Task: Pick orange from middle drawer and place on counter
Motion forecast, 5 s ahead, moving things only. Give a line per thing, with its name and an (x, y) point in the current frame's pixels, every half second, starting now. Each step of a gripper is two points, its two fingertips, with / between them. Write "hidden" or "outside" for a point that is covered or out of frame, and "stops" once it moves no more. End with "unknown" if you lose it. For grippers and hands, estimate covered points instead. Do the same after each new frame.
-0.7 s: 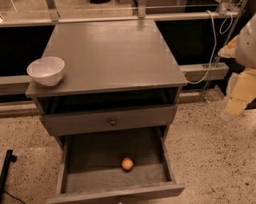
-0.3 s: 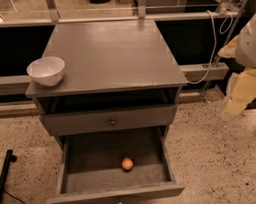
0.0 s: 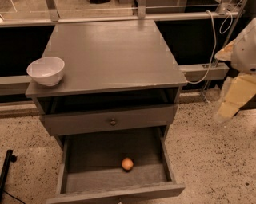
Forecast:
robot gripper: (216, 119)/(215, 57) (181, 157)/(185, 101) (166, 169)/(171, 114) (151, 182)/(160, 131) (144, 184)/(154, 136) (139, 181)/(150, 136) (135, 177)/(146, 135) (131, 173)/(140, 136) (128, 176)/(136, 141) (125, 177)/(131, 146) (124, 172)/(128, 151)

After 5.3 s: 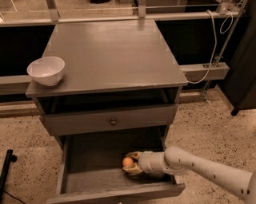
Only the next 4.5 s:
orange: (128, 163) (136, 147) (144, 131) (145, 107) (133, 65) (123, 57) (118, 62) stops
robot gripper: (123, 169)/(126, 155) (131, 154)/(132, 138) (138, 140)/(139, 121) (139, 117)/(139, 96) (126, 74)/(129, 56) (115, 63)/(120, 50) (111, 67)/(116, 57) (111, 67)/(116, 57) (112, 71)/(119, 56) (108, 68)/(119, 39)

